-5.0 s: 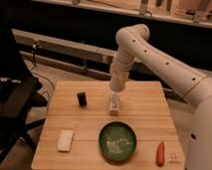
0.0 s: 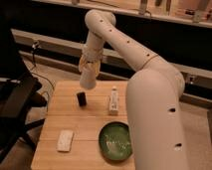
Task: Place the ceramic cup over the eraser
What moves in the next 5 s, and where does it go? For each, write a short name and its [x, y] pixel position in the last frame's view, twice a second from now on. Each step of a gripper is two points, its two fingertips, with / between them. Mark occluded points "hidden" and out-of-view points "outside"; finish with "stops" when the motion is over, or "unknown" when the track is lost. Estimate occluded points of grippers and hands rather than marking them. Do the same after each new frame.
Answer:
white ceramic cup: [88, 77] [88, 78] [87, 78] [86, 79] [86, 80] [85, 80] [84, 81] [84, 81] [83, 82] [82, 82] [82, 83]
robot's right gripper: [88, 76]/[87, 75] [86, 77]/[85, 76] [85, 78]/[83, 78] [83, 79]/[82, 78] [83, 80]/[81, 79] [83, 80]/[81, 79] [82, 80]/[81, 80] stops

